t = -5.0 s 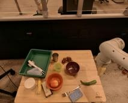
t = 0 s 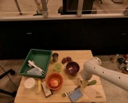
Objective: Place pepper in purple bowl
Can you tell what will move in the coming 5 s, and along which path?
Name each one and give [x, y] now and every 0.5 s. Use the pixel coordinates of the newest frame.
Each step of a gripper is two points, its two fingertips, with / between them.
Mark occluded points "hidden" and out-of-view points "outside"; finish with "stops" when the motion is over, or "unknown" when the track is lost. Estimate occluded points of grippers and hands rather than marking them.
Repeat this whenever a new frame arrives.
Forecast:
green pepper: [89, 83] [89, 83] [89, 82] [89, 82] [89, 81] [89, 80] [90, 80] [90, 79] [90, 78] [90, 78] [91, 77]
robot's right gripper: [83, 87]/[79, 73] [81, 88]/[78, 75] [85, 88]/[81, 74] [87, 88]/[83, 74] [90, 88]/[86, 75] [89, 89]/[86, 75] [89, 88]/[86, 78] [88, 86]/[87, 82] [90, 82]/[89, 80] [90, 80]/[90, 79] [90, 78]/[89, 76]

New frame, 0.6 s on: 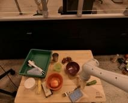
green pepper: [89, 83] [89, 82] [89, 82] [89, 81] [90, 80] [90, 80] [90, 79] [90, 78] [90, 77] [90, 77] [89, 76]
robot's right gripper: [81, 88]/[78, 75] [85, 88]/[82, 74] [87, 88]/[83, 74] [90, 89]/[86, 75] [89, 89]/[85, 76] [89, 88]/[86, 78] [88, 85]/[88, 82] [89, 81]/[89, 80] [90, 80]/[90, 78] [90, 77]/[89, 76] [89, 75]/[89, 74]

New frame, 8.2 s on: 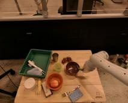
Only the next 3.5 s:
green pepper: [83, 70] [82, 69] [79, 68] [77, 67] [75, 66] [75, 66] [76, 66] [77, 65]
purple bowl: [73, 68] [73, 68] [73, 68] [73, 68] [73, 68] [73, 68] [74, 68] [75, 68]
robot's right gripper: [83, 70]/[83, 69] [82, 69]/[81, 68] [79, 68]/[78, 67] [76, 67]/[76, 66] [72, 67]/[72, 66] [72, 67]/[72, 66] [75, 70]/[74, 62] [75, 73]/[74, 60]

